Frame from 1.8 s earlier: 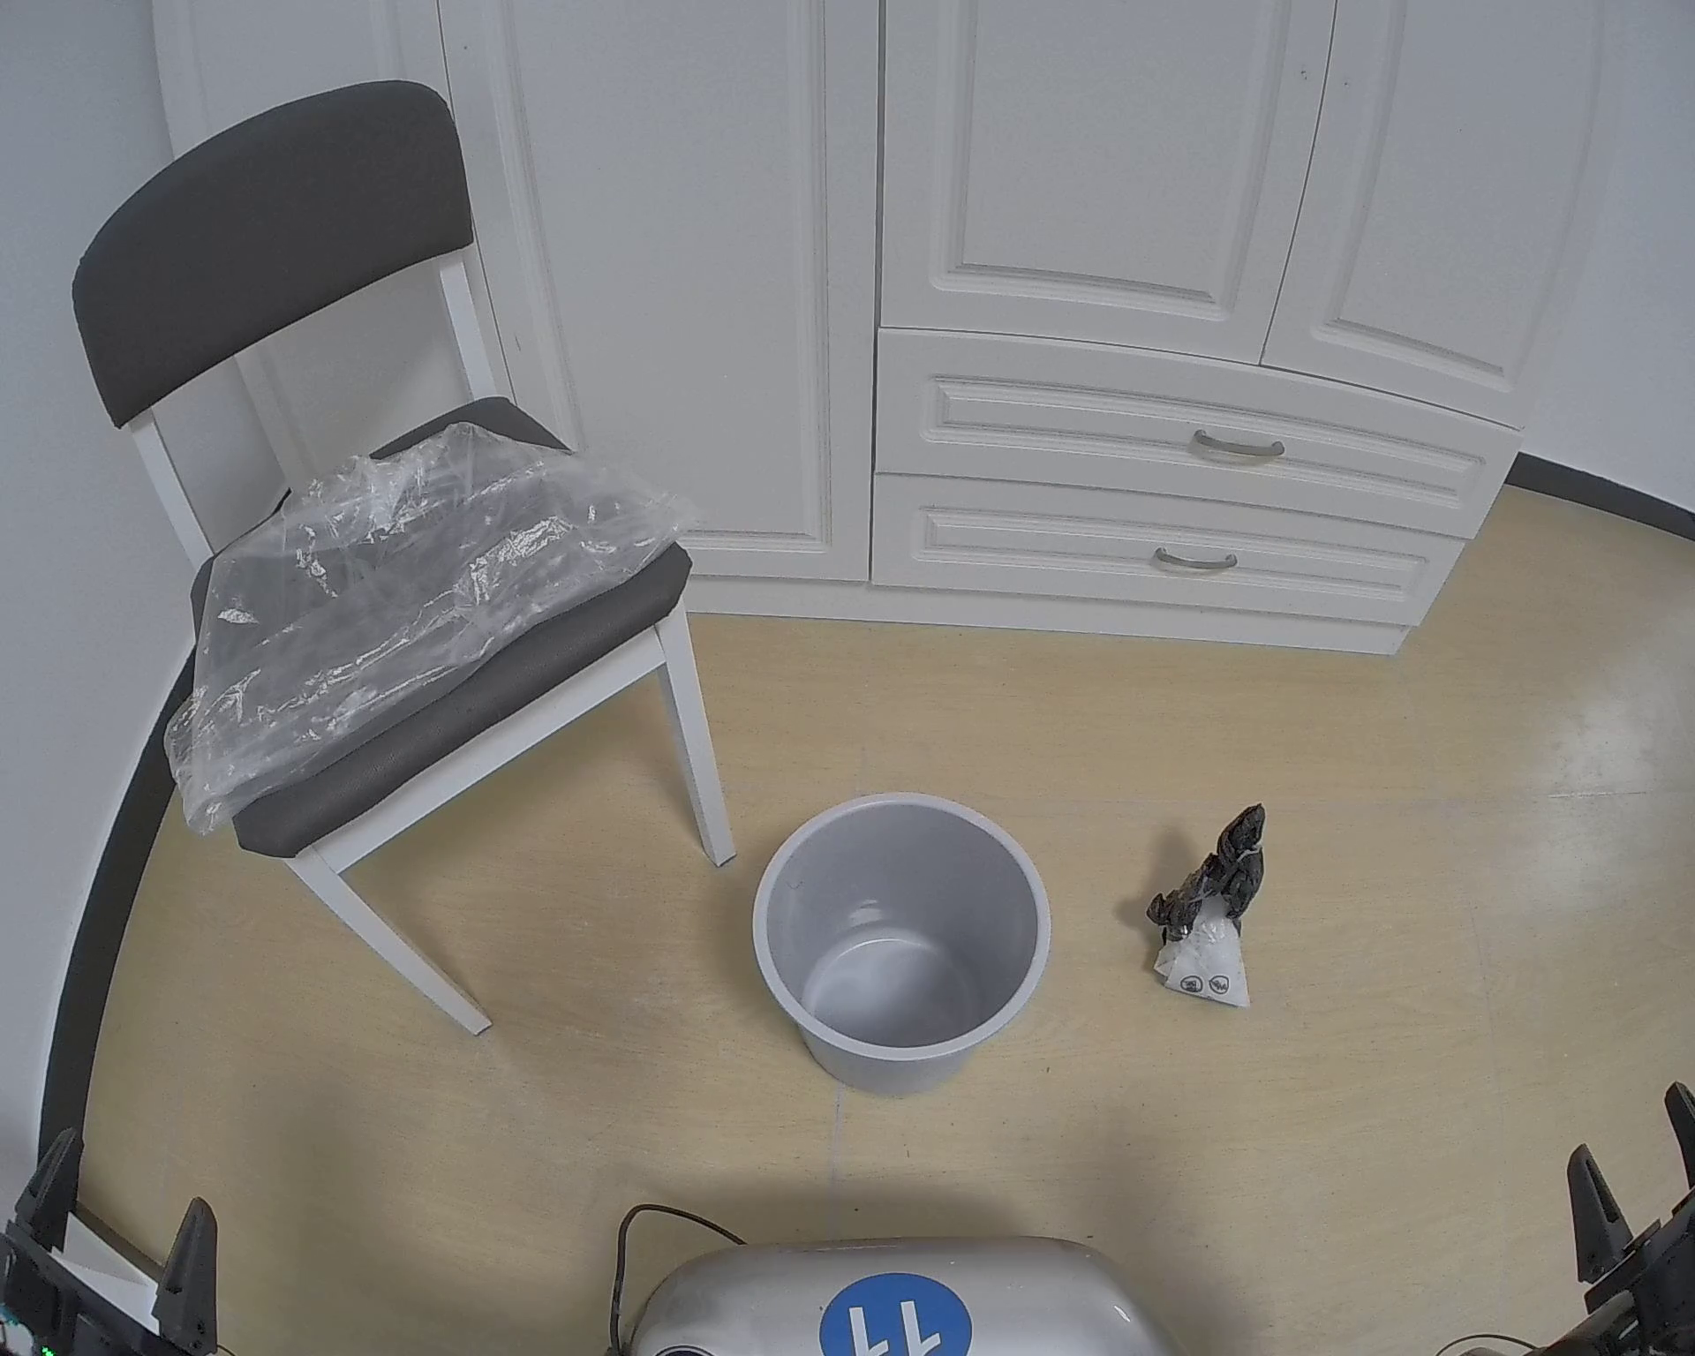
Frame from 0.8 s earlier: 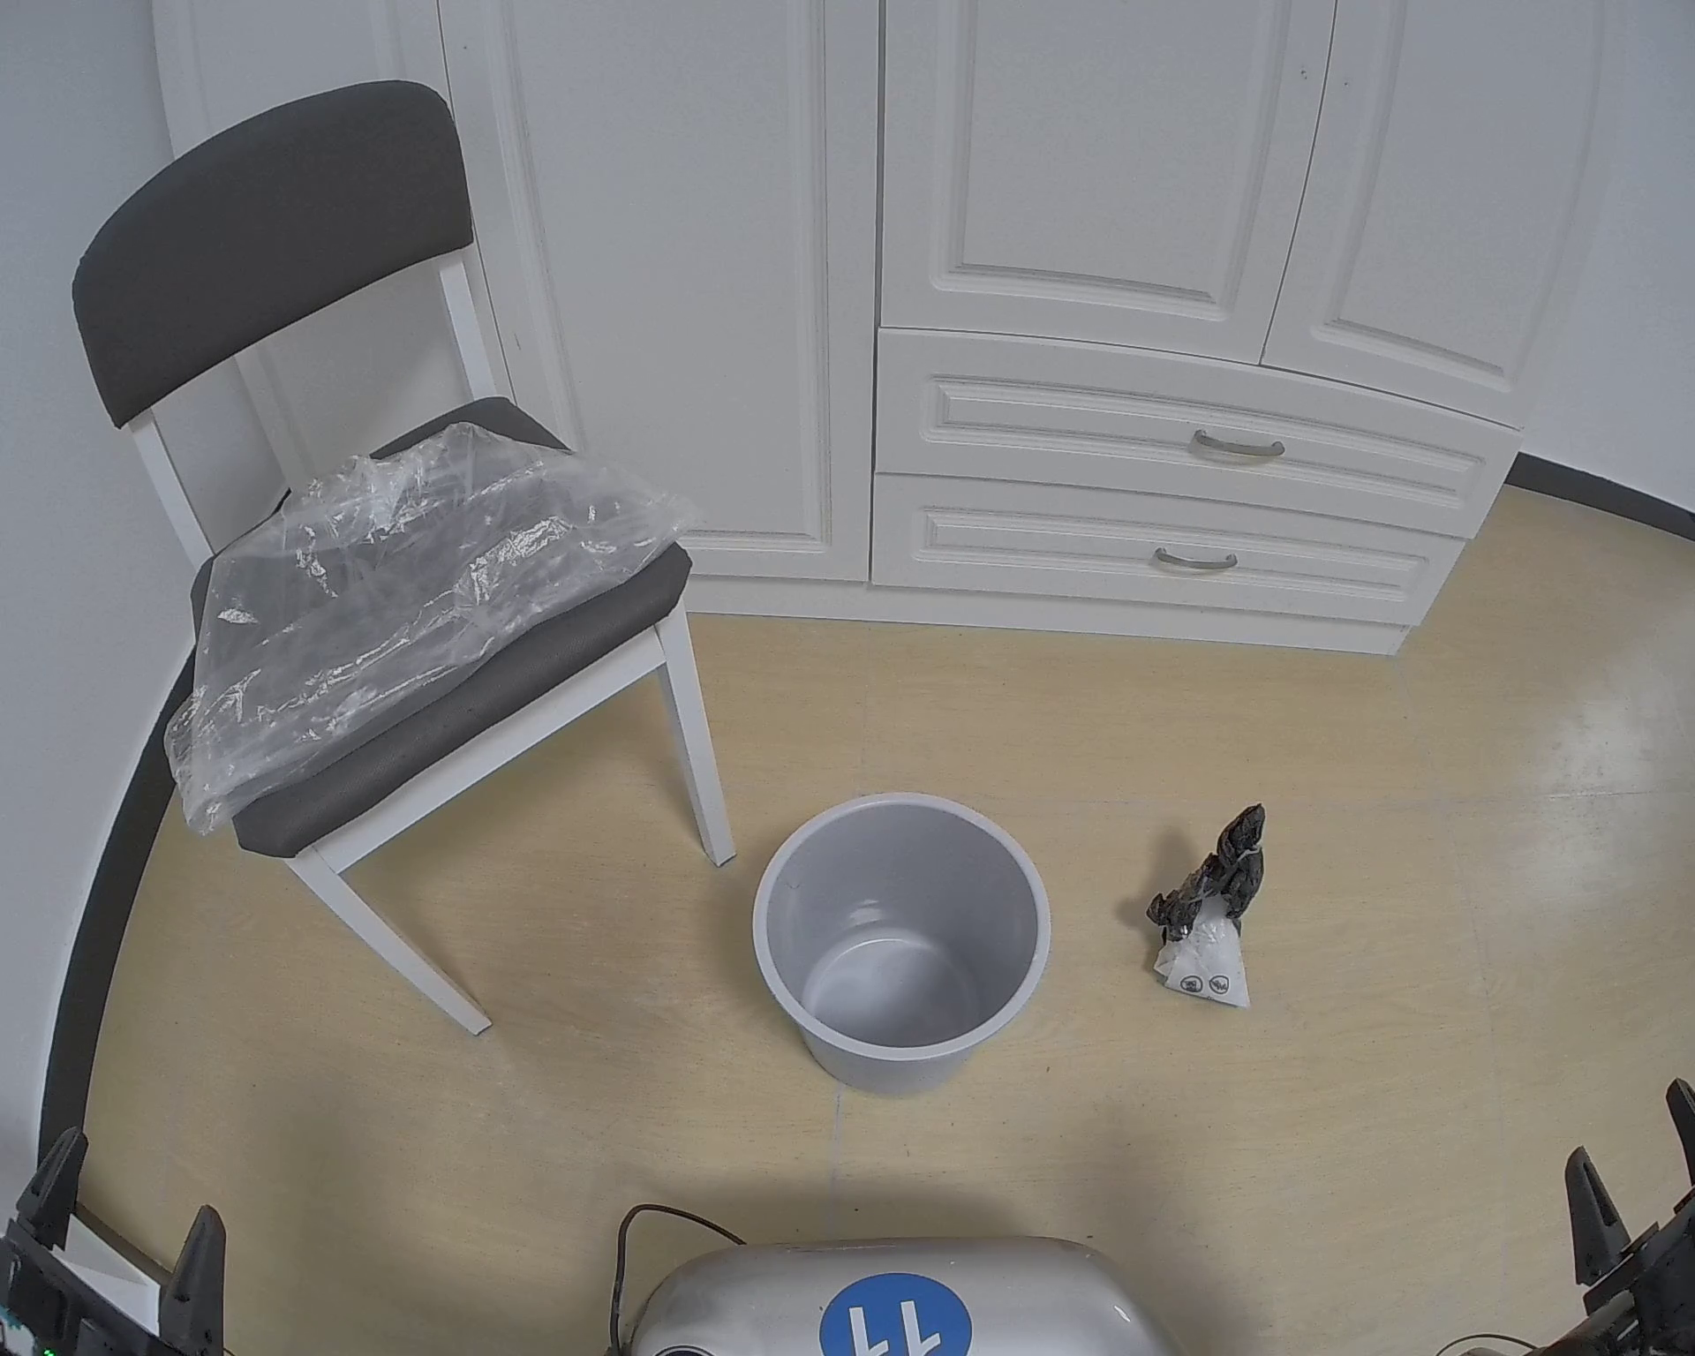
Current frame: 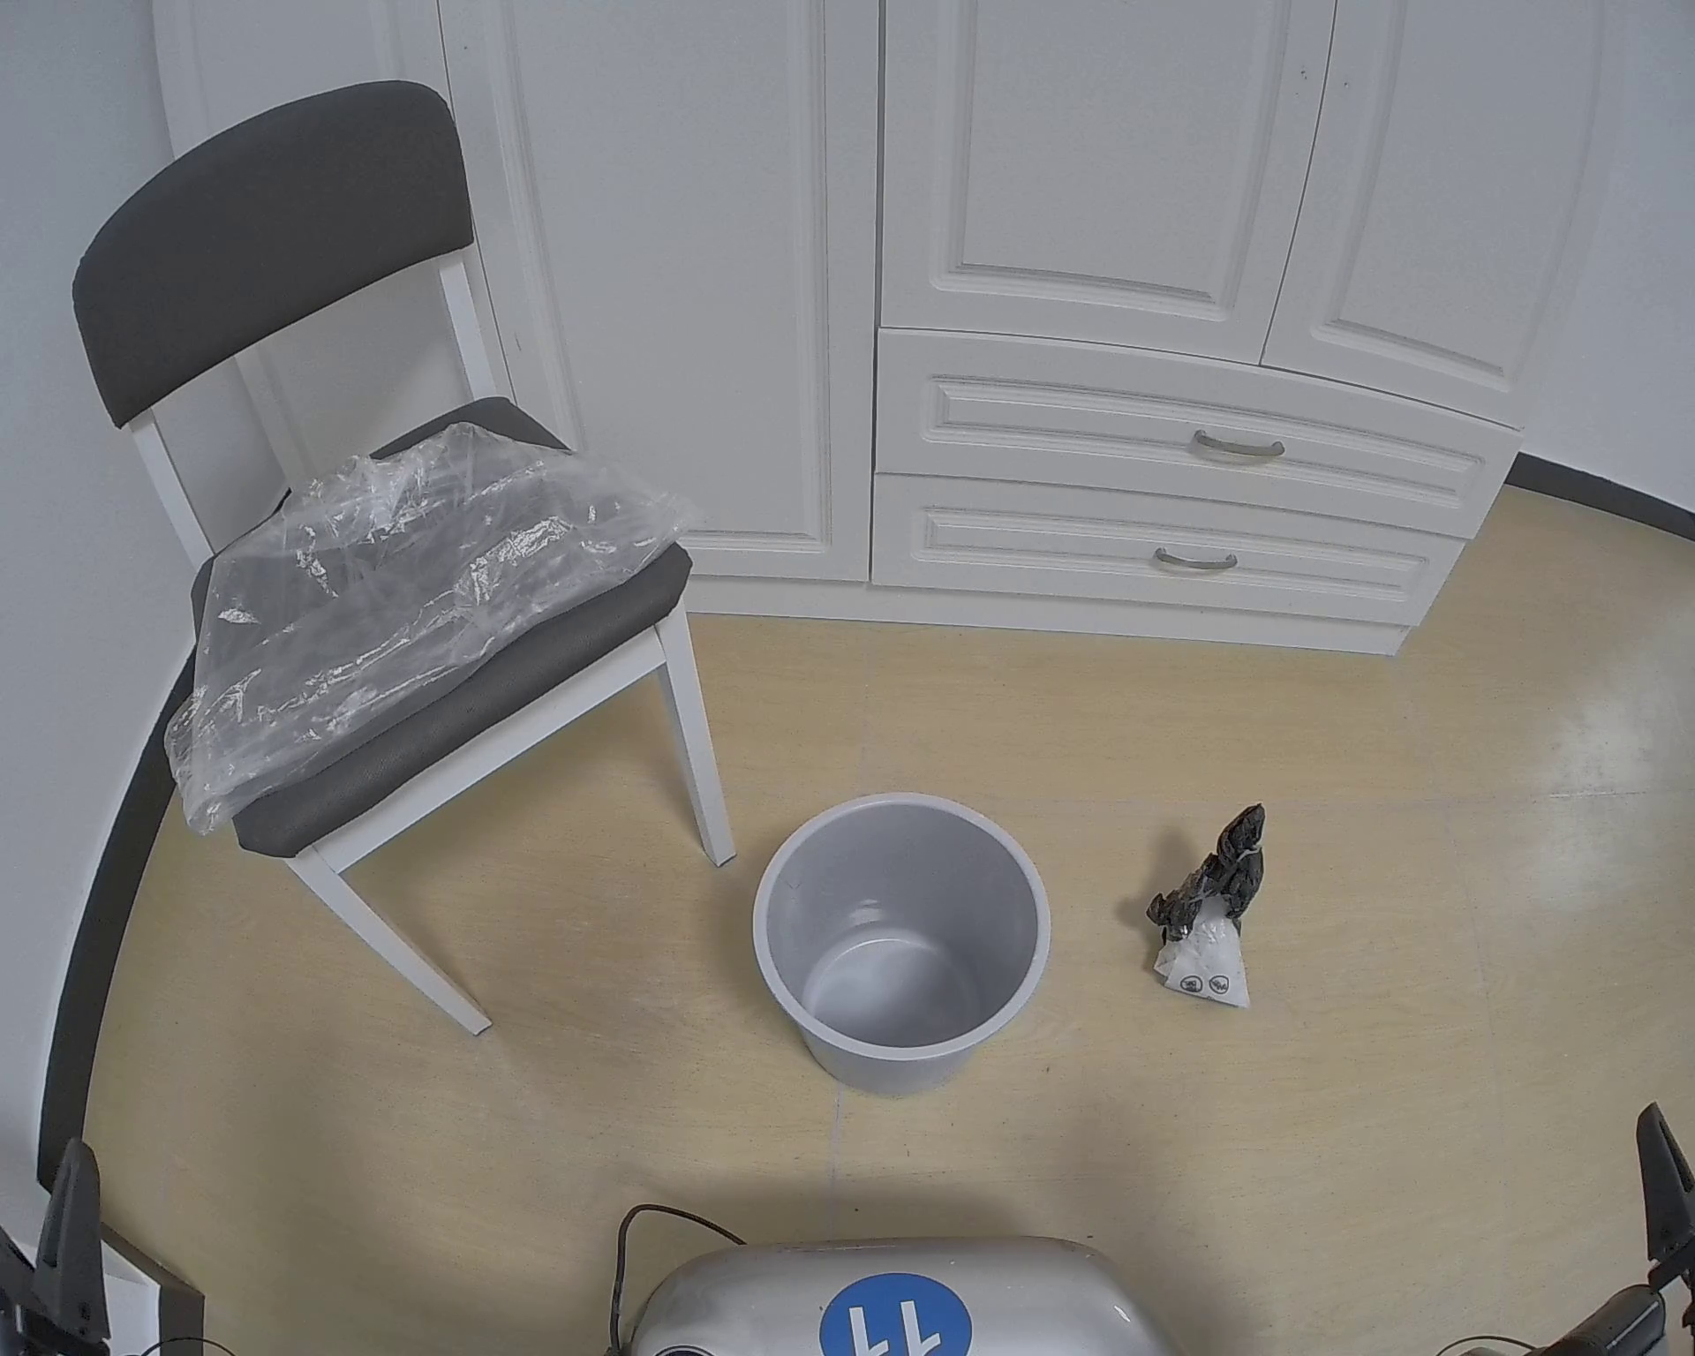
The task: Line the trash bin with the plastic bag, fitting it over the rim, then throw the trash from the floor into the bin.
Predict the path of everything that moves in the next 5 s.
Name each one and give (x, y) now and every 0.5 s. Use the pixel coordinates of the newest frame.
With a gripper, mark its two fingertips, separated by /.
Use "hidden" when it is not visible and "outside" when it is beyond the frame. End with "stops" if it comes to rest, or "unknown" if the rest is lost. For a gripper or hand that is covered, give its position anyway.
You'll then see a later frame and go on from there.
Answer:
clear plastic bag: (403, 599) (403, 599) (403, 599) (403, 599) (403, 599) (403, 593) (401, 583) (401, 576) (404, 574) stops
robot's left gripper: outside/(81, 1142) outside/(101, 924) (80, 671)/(205, 755) (134, 765)/(250, 849) (111, 773)/(220, 842) (122, 732)/(226, 789) (101, 700)/(205, 747) (58, 660)/(170, 673) (95, 710)/(206, 720) (91, 669)/(201, 676) (149, 676)/(157, 676)
robot's right gripper: (1650, 1109)/outside (1675, 870)/outside (1538, 709)/(1617, 700) (1501, 744)/(1583, 735) (1497, 742)/(1577, 745) (1487, 746)/(1568, 750) (1496, 725)/(1576, 732) (1501, 711)/(1580, 724) stops

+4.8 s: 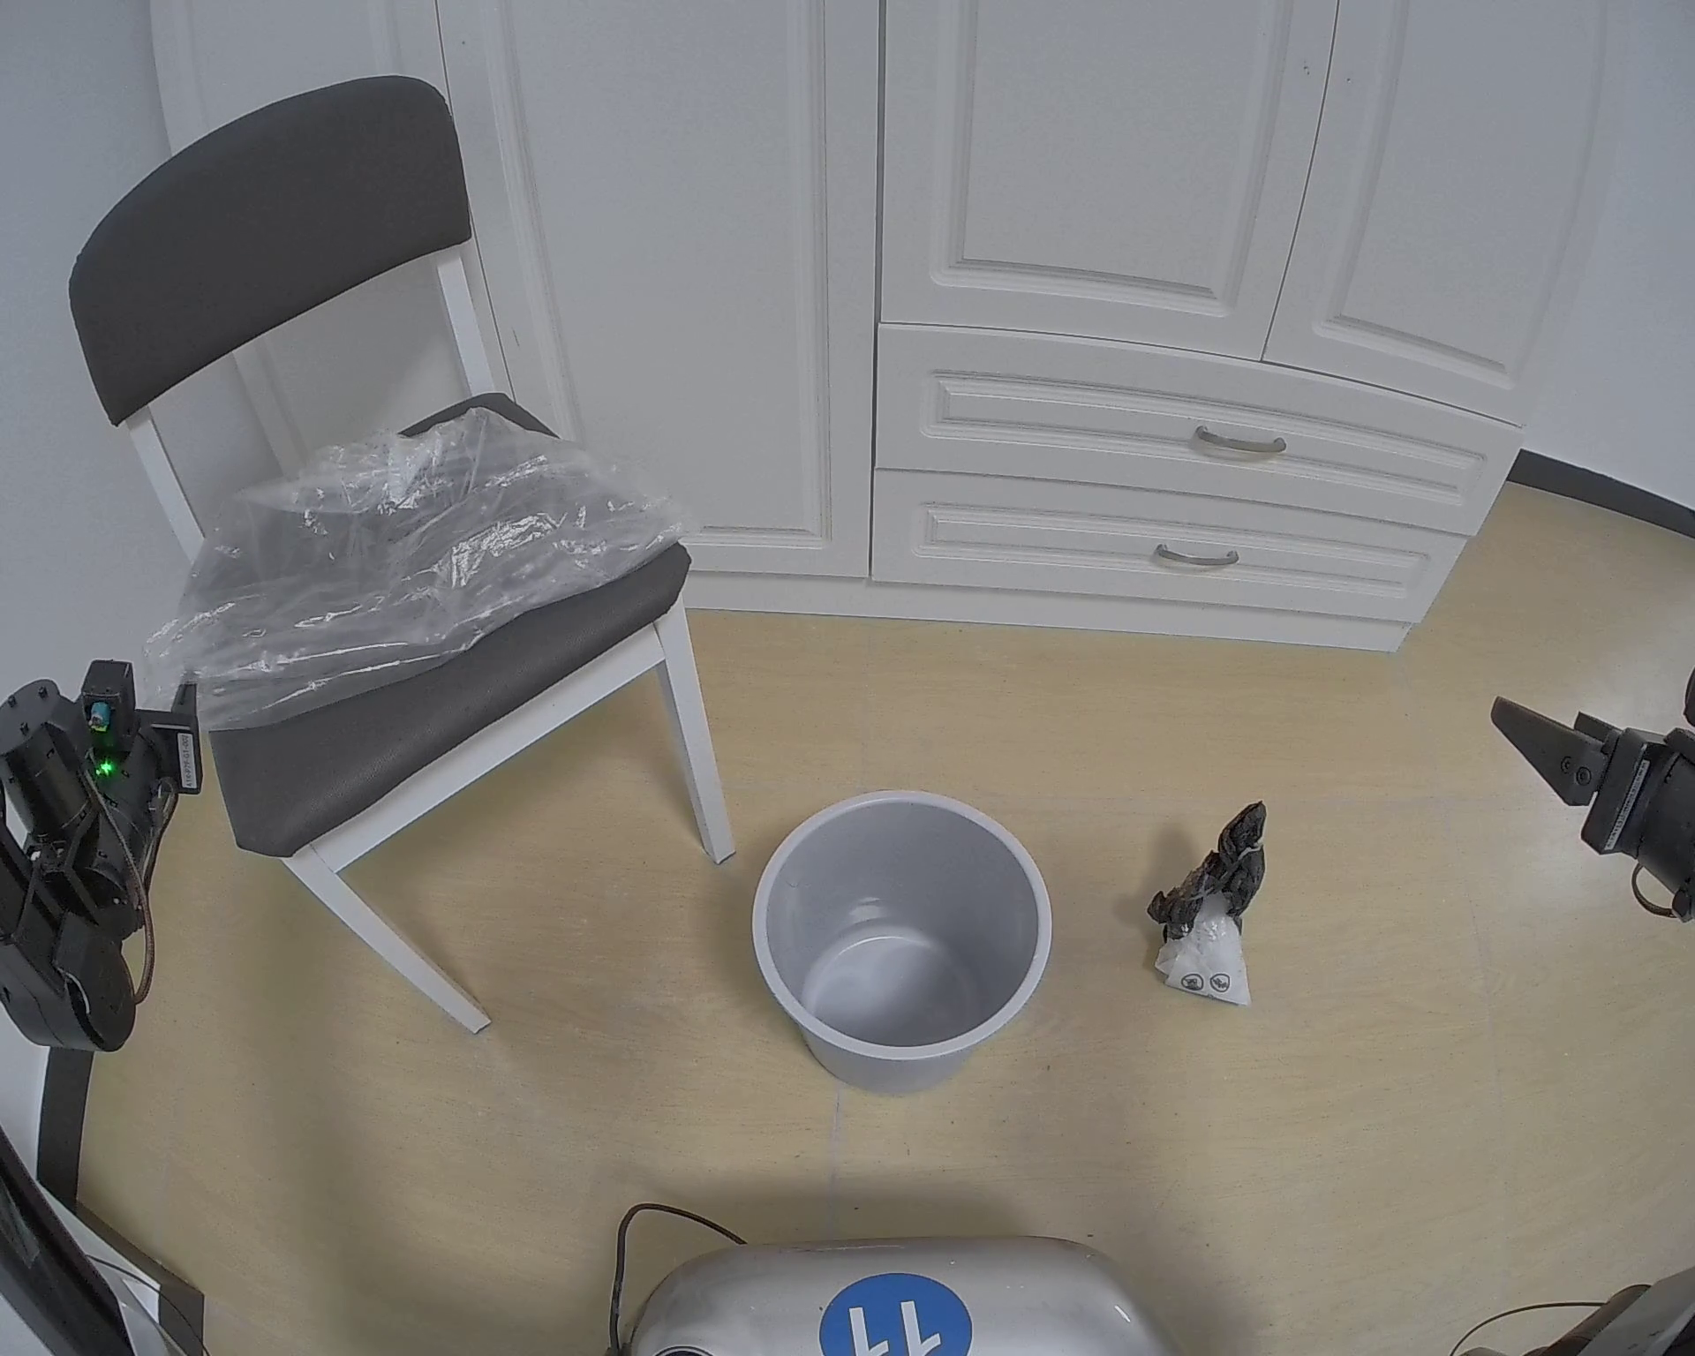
clear plastic bag: (403, 564) (420, 564) (438, 564) (474, 567) (524, 569) (585, 579) (640, 628) (692, 704) (744, 779) (751, 781) (744, 763)
robot's left gripper: (111, 671)/(184, 676) (164, 681)/(170, 681) (209, 640)/(216, 640) (349, 604)/(356, 603) (419, 532)/(427, 532) (459, 426)/(467, 426) (519, 401)/(528, 401) (565, 408)/(575, 409) (570, 370)/(580, 370) (539, 299)/(547, 297) (494, 239)/(499, 233)
robot's right gripper: (1502, 708)/(1579, 722) (1500, 712)/(1578, 724) (1492, 716)/(1571, 726) (1470, 723)/(1554, 732) (1360, 726)/(1466, 725) (1255, 820)/(1376, 803) (1179, 874)/(1305, 858) (1173, 878)/(1299, 862) (1172, 880)/(1298, 863) (1164, 907)/(1286, 882) (1159, 935)/(1272, 898)

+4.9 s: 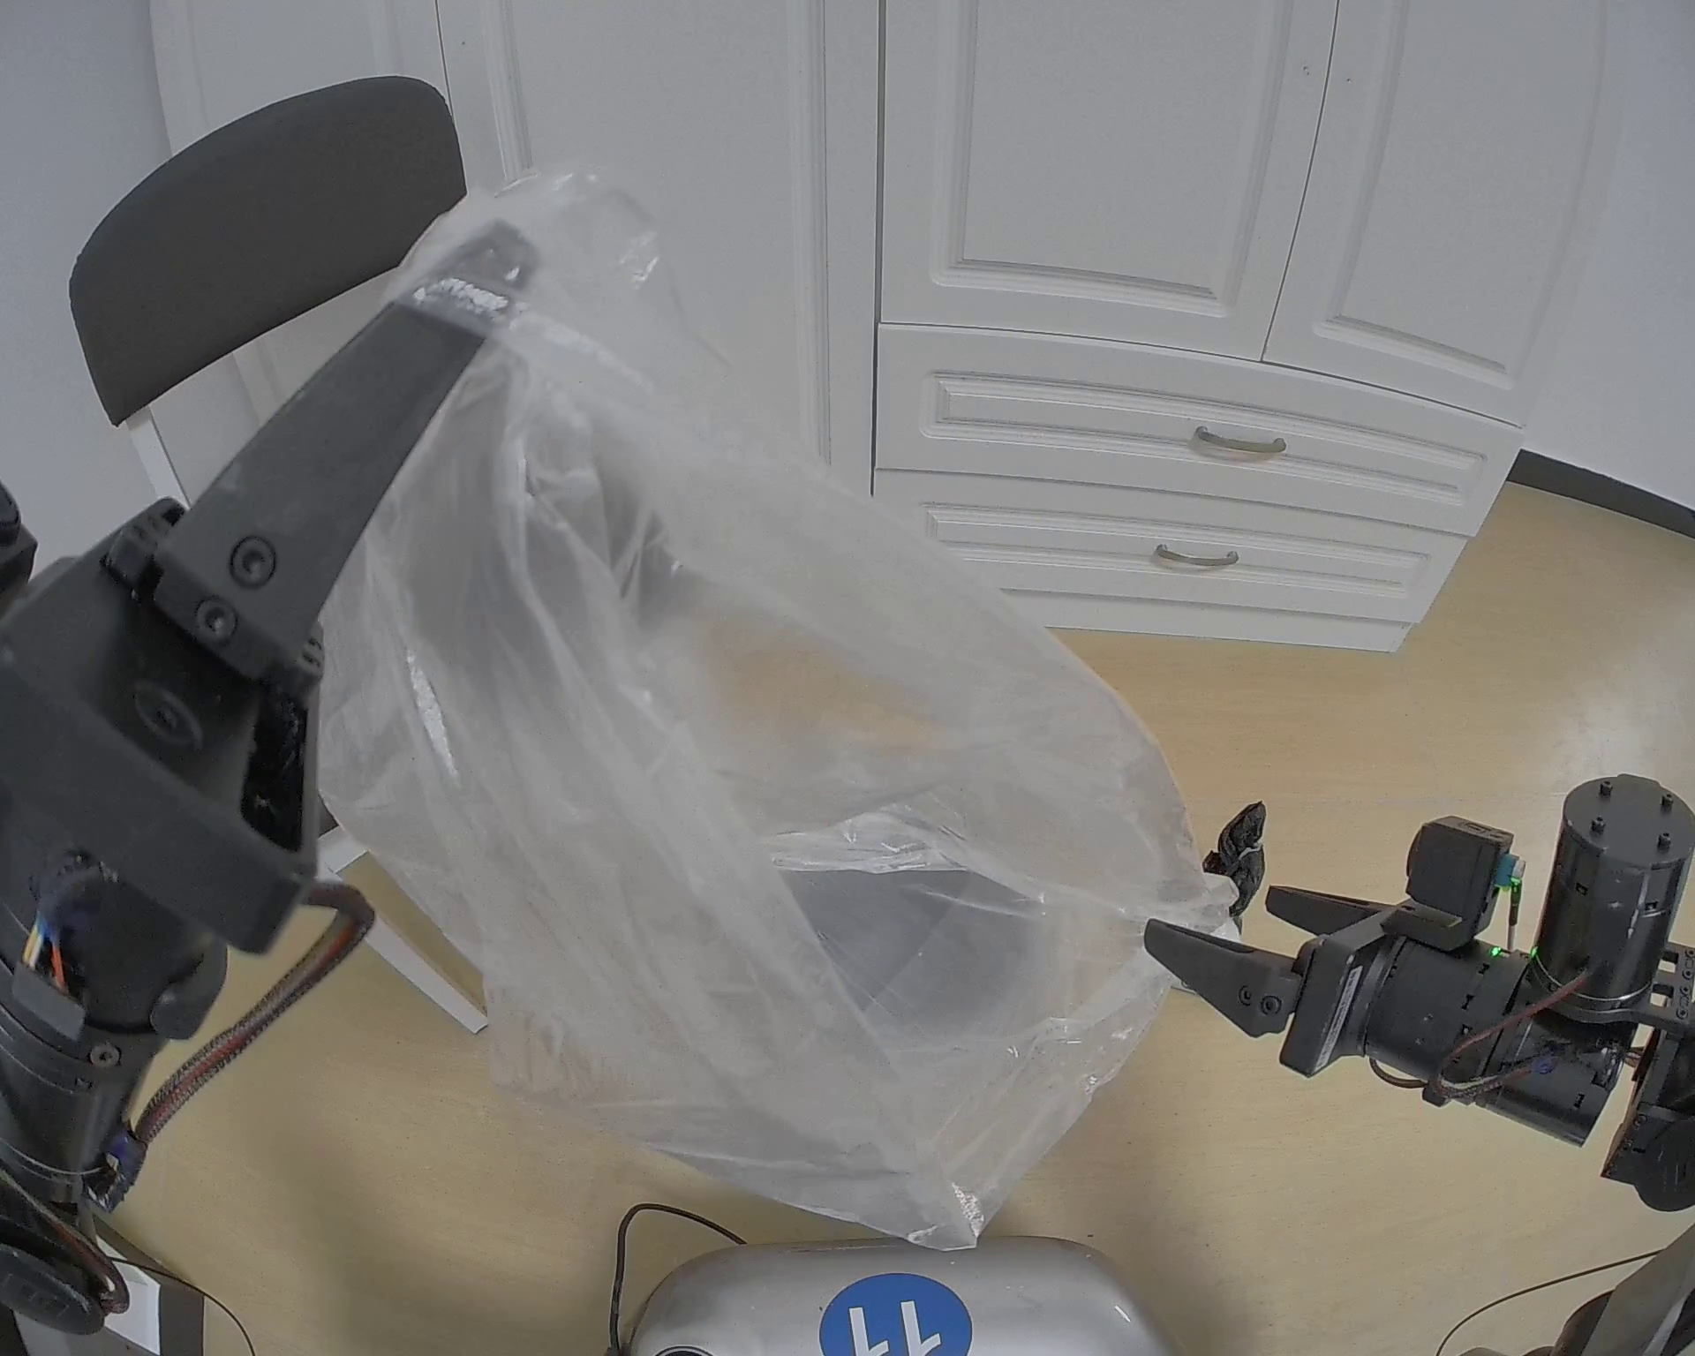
clear plastic bag: (747, 768) (731, 742) (704, 736) (704, 721) (709, 712) (712, 711) (709, 715) (700, 719) (689, 720) (682, 719) (705, 722)
robot's left gripper: (499, 247)/(504, 242) (461, 167)/(463, 158) (392, 88)/(391, 76) (378, 79)/(376, 66) stops
robot's right gripper: (1157, 928)/(1272, 896) (1161, 945)/(1272, 903) (1133, 959)/(1248, 917) (1121, 899)/(1229, 881) (1126, 891)/(1235, 872) (1146, 885)/(1251, 864) (1163, 908)/(1271, 867) (1158, 921)/(1266, 878) (1136, 937)/(1247, 893) (1106, 913)/(1218, 876) (1136, 907)/(1165, 898)

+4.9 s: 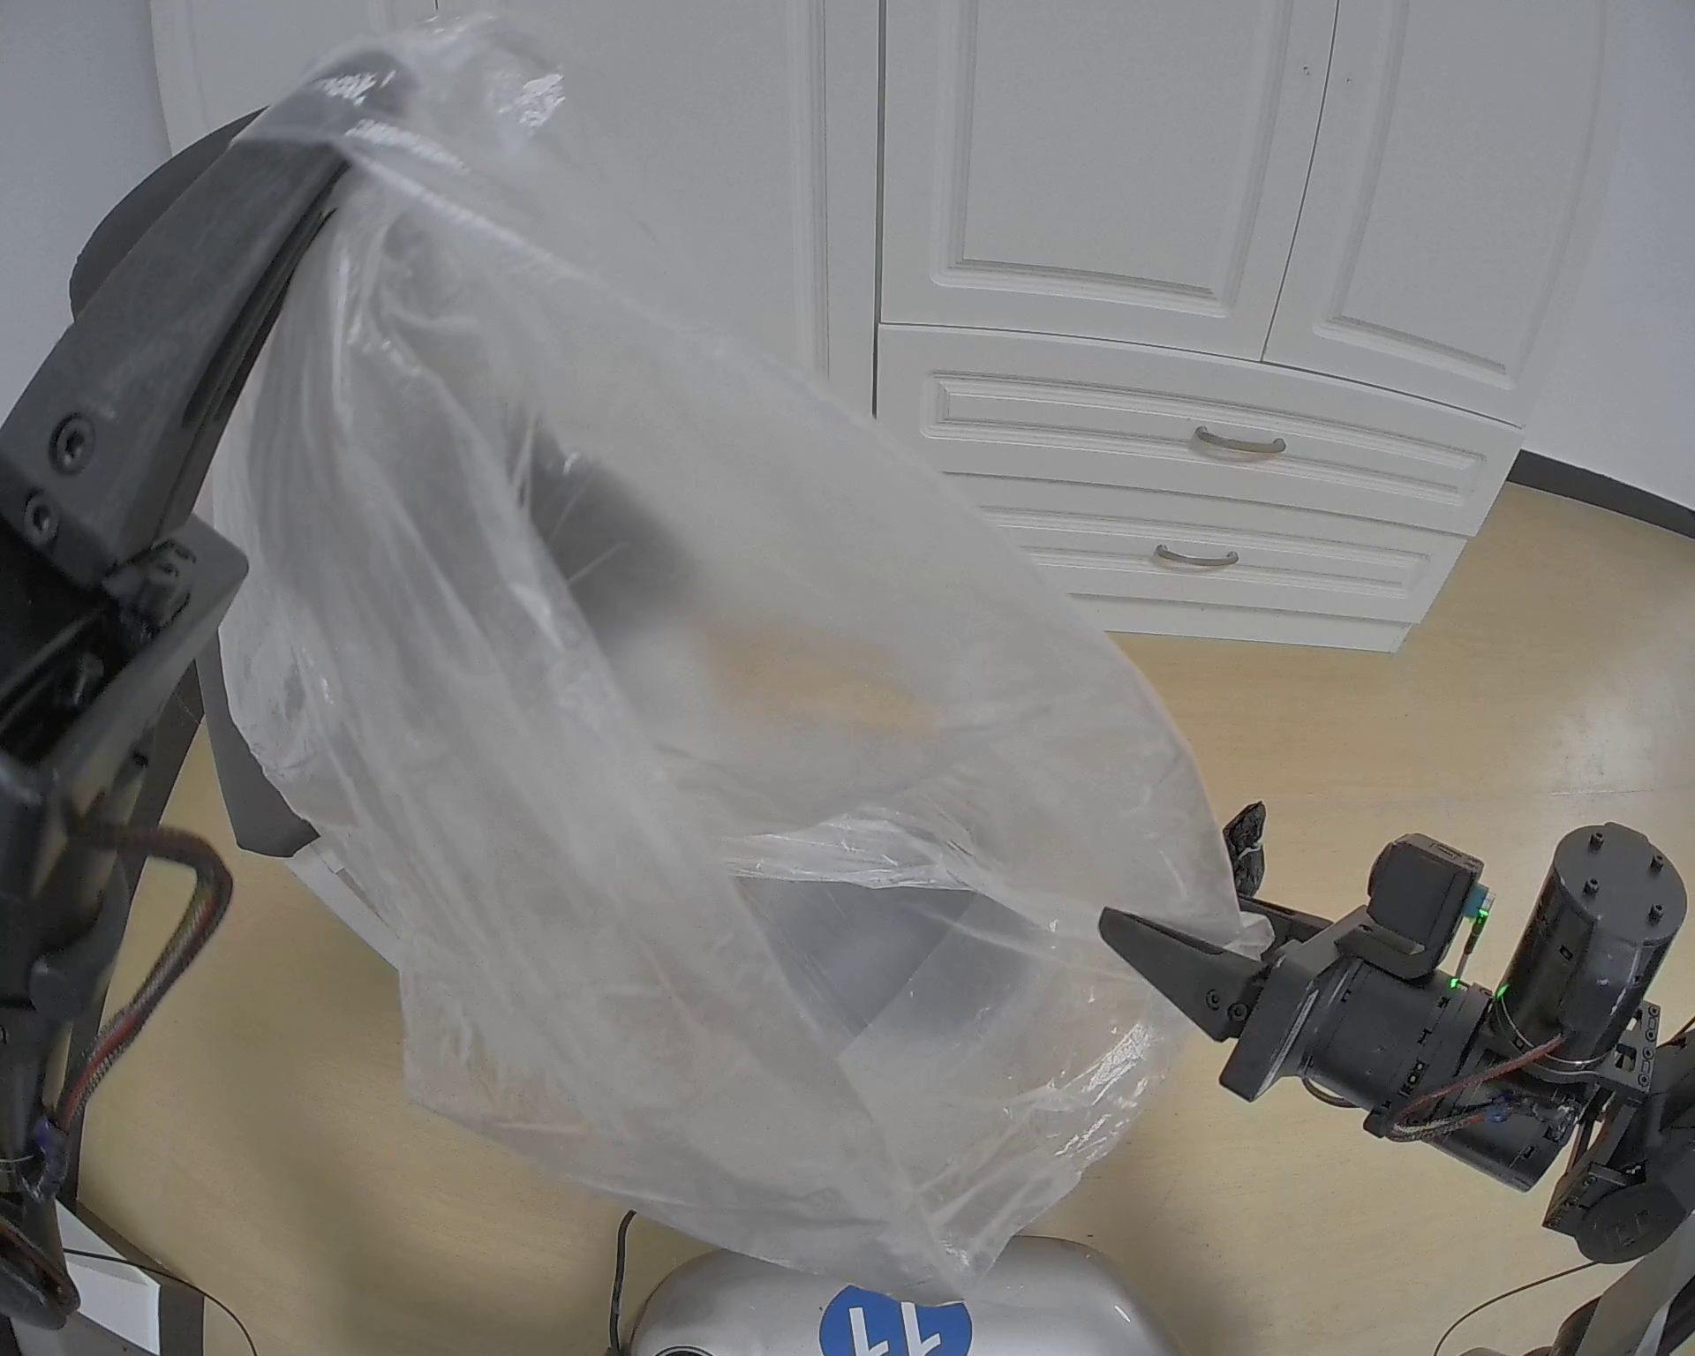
clear plastic bag: (689, 715) (771, 747) (870, 776) (1006, 786) (1028, 792) (1017, 836) (970, 854) (945, 832) (954, 853) (983, 903) (985, 902)
robot's left gripper: (379, 81)/(377, 69) (452, 142)/(453, 131) (601, 323)/(608, 319) (693, 523)/(702, 523) (641, 547)/(649, 547) (612, 643)/(621, 644) (578, 626)/(587, 626) (545, 625)/(553, 625) (543, 625)/(551, 626) (645, 673)/(654, 675) (766, 664)/(775, 667)
robot's right gripper: (1113, 917)/(1184, 893) (1179, 861)/(1184, 860) (1205, 744)/(1211, 744) (1302, 566)/(1308, 569) (1329, 605)/(1334, 606) (1378, 656)/(1384, 654) (1335, 788)/(1341, 784) (1353, 798)/(1360, 795) (1361, 794)/(1368, 790) (1330, 816)/(1336, 812) (1240, 750)/(1247, 745)

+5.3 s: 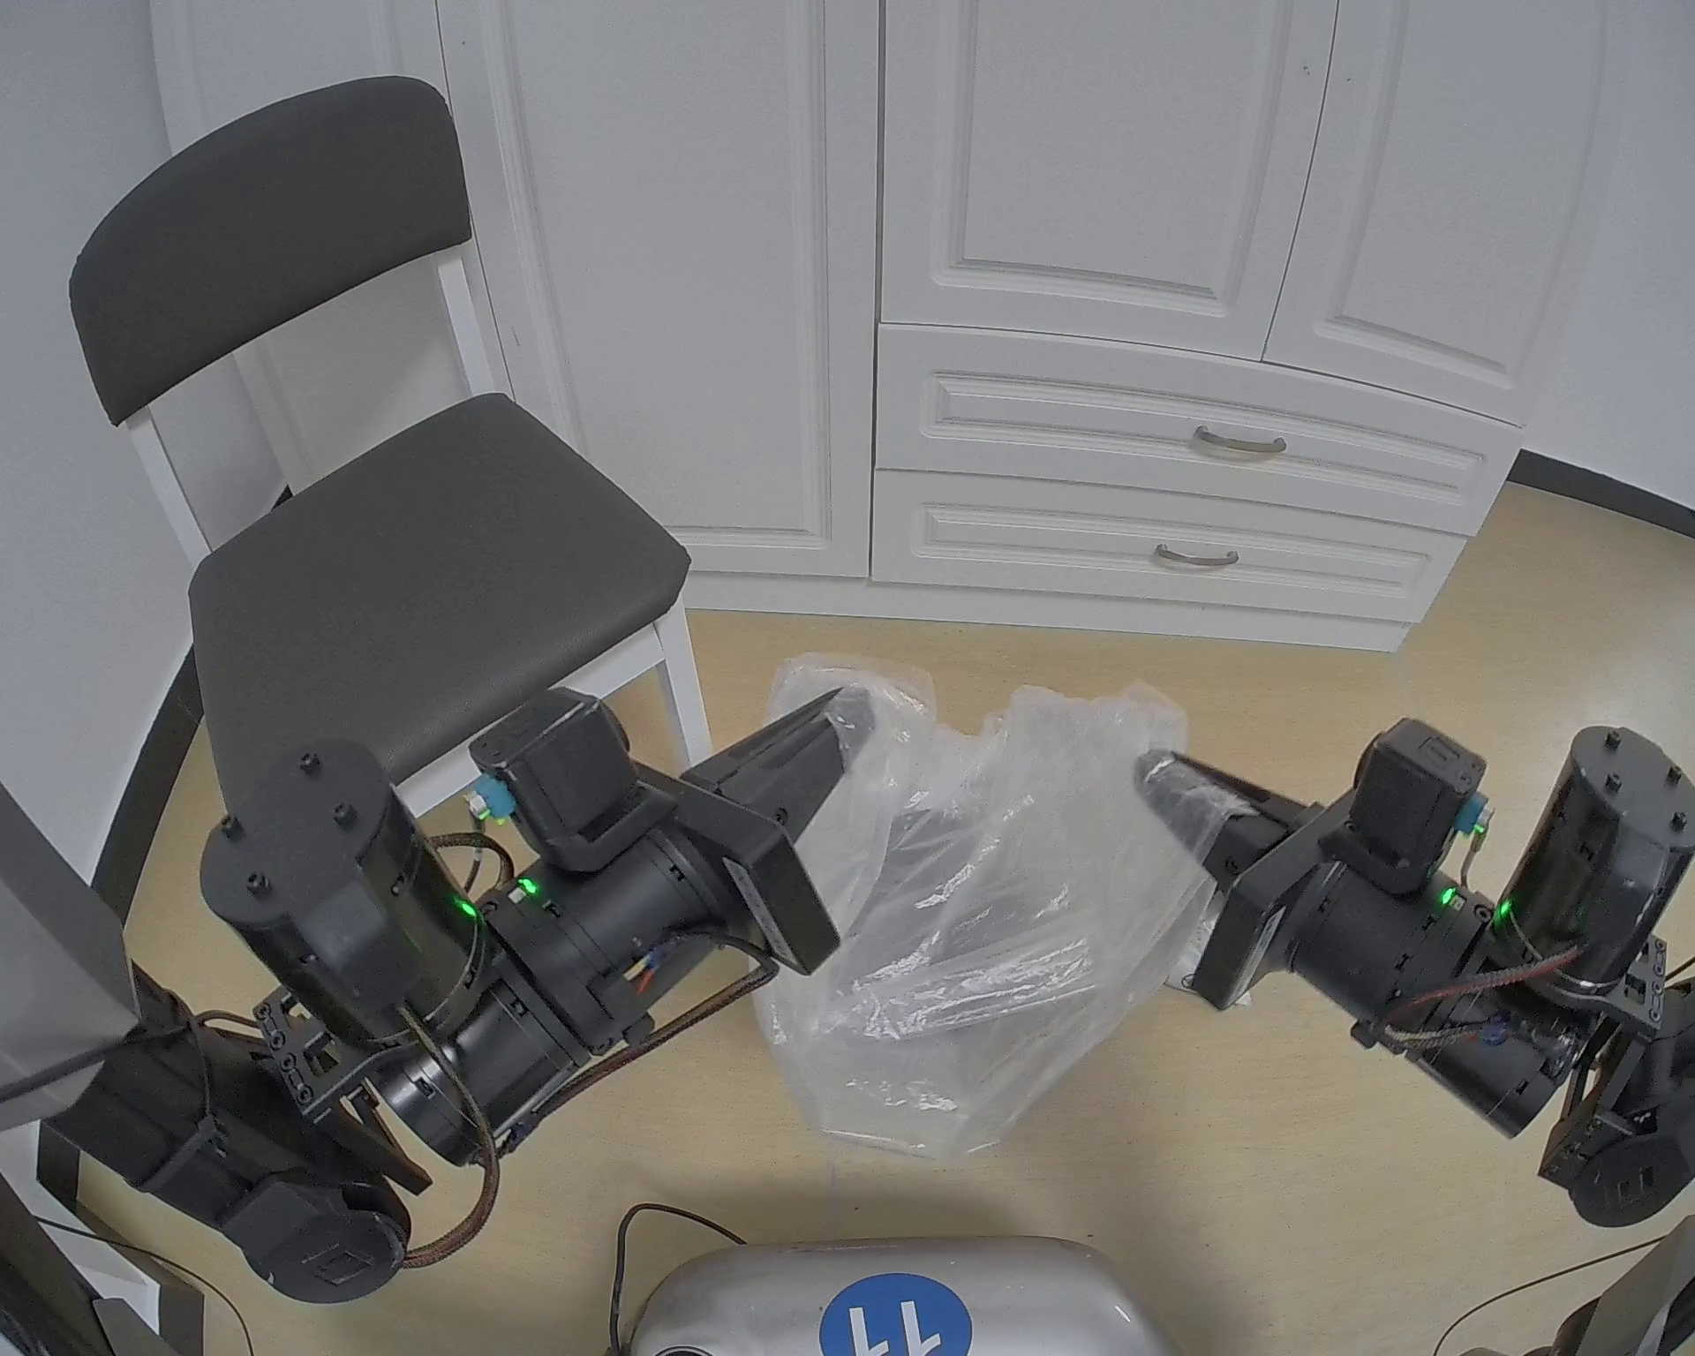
clear plastic bag: (969, 895) (934, 930) (905, 960) (900, 968) (897, 976) (892, 983) (892, 982) (895, 977) (899, 971) (908, 938) (916, 930)
robot's left gripper: (853, 701)/(863, 703) (914, 724)/(924, 726) (961, 768)/(970, 769) (977, 817)/(986, 818) (986, 861)/(994, 862) (972, 884)/(980, 884) (959, 910)/(967, 909) (946, 868)/(953, 866) (943, 839)/(950, 837) (889, 808)/(894, 805) (846, 780)/(851, 777)
robot's right gripper: (1143, 770)/(1150, 766) (1054, 851)/(1062, 846) (1005, 872)/(1013, 868) (980, 896)/(987, 893) (971, 887)/(978, 886) (971, 898)/(977, 898) (951, 918)/(957, 918) (929, 900)/(935, 901) (951, 886)/(956, 888) (1010, 839)/(1014, 842) (1079, 824)/(1082, 827)

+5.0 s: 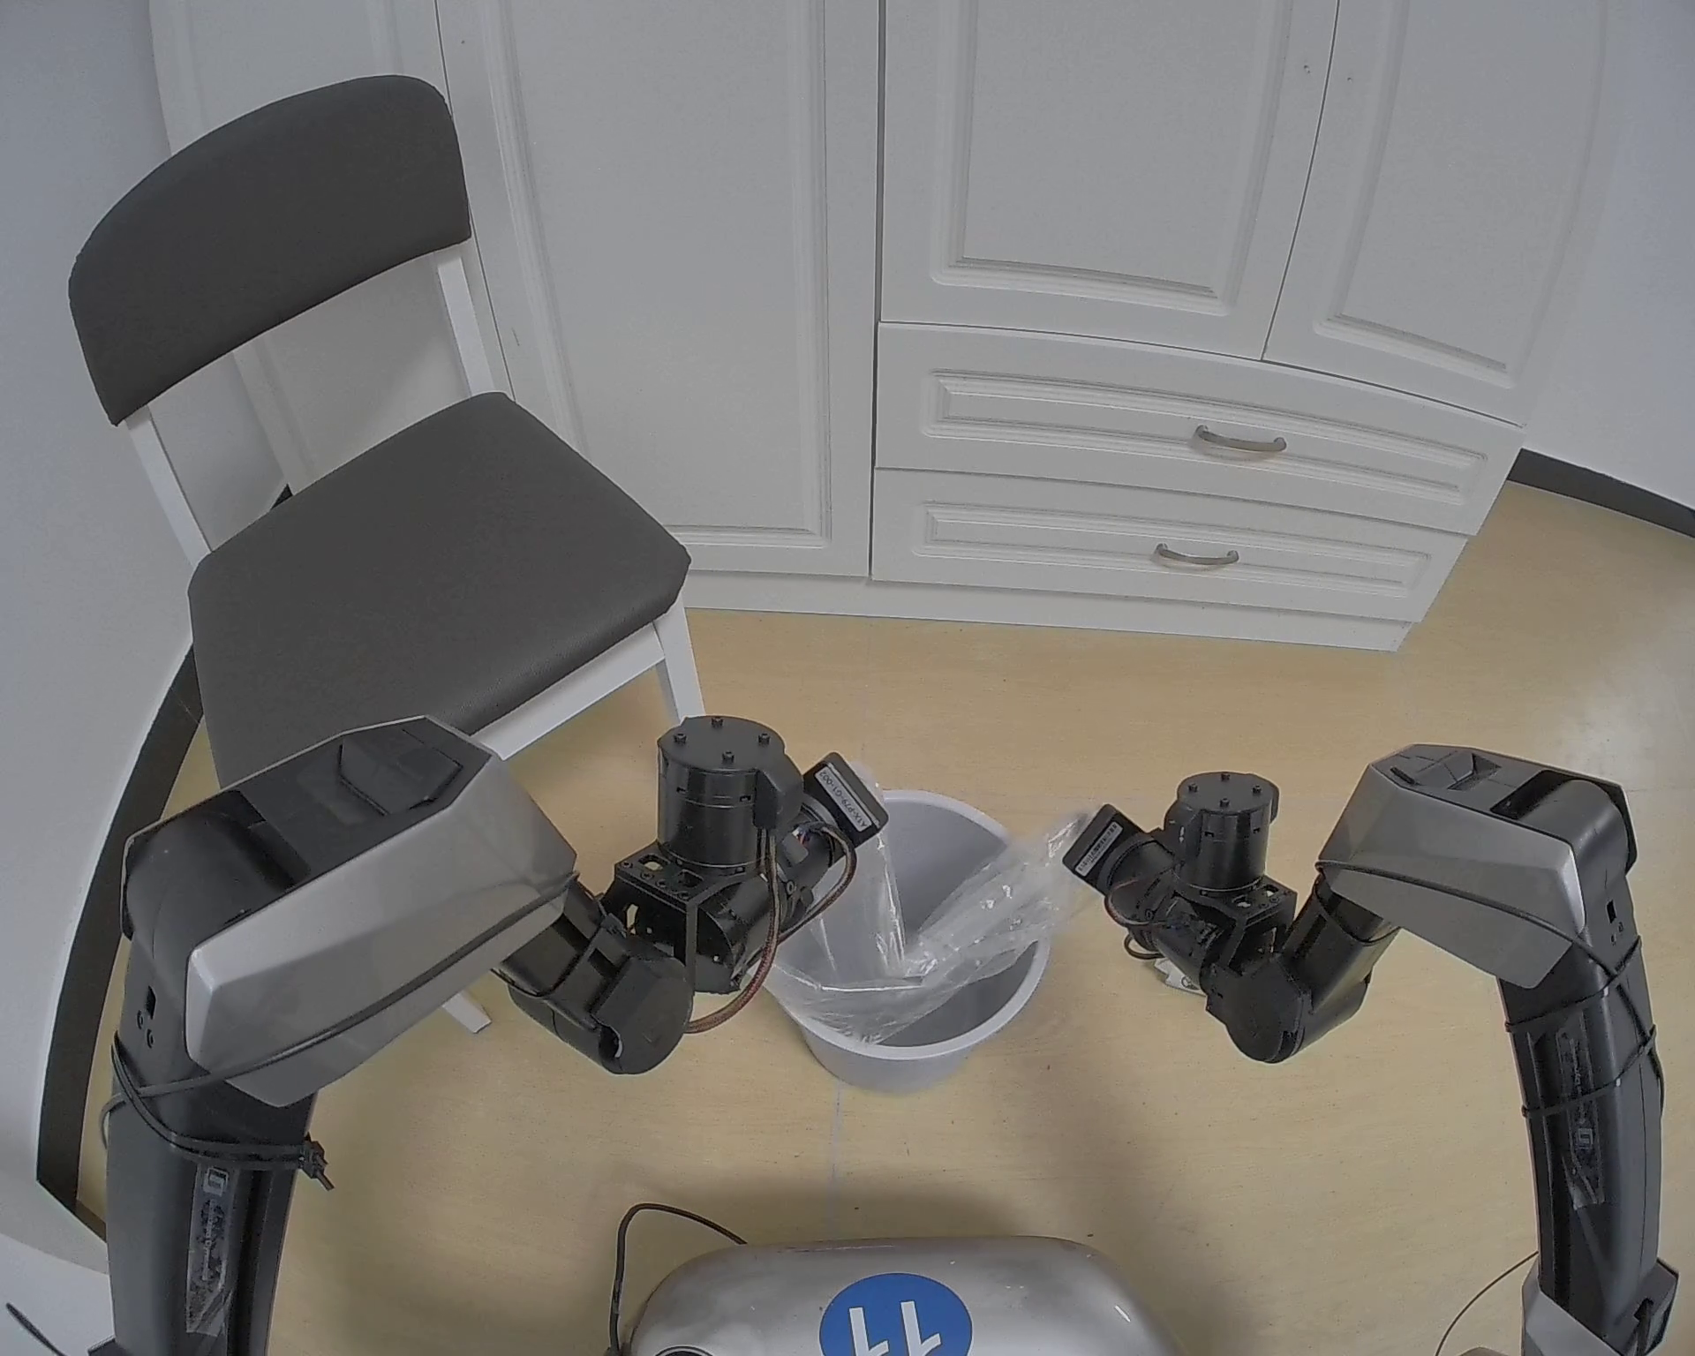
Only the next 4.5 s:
clear plastic bag: (916, 930) (916, 932) (928, 923) (929, 944) (917, 995) (918, 1010) (916, 1015) (914, 1012) (915, 996) (925, 983)
robot's left gripper: (846, 780)/(851, 777) (812, 807)/(818, 805) (733, 816)/(740, 814) (706, 822)/(713, 821) (696, 859)/(703, 859) (668, 901)/(675, 902) (648, 905)/(655, 906) (681, 910)/(688, 910) (705, 881)/(712, 880) (730, 871)/(736, 870)
robot's right gripper: (1079, 824)/(1082, 827) (1109, 829)/(1113, 832) (1137, 839)/(1142, 841) (1160, 882)/(1165, 881) (1156, 943)/(1161, 941) (1182, 979)/(1187, 977) (1195, 993)/(1200, 990) (1163, 984)/(1168, 982) (1137, 941)/(1142, 941) (1143, 918)/(1148, 918)

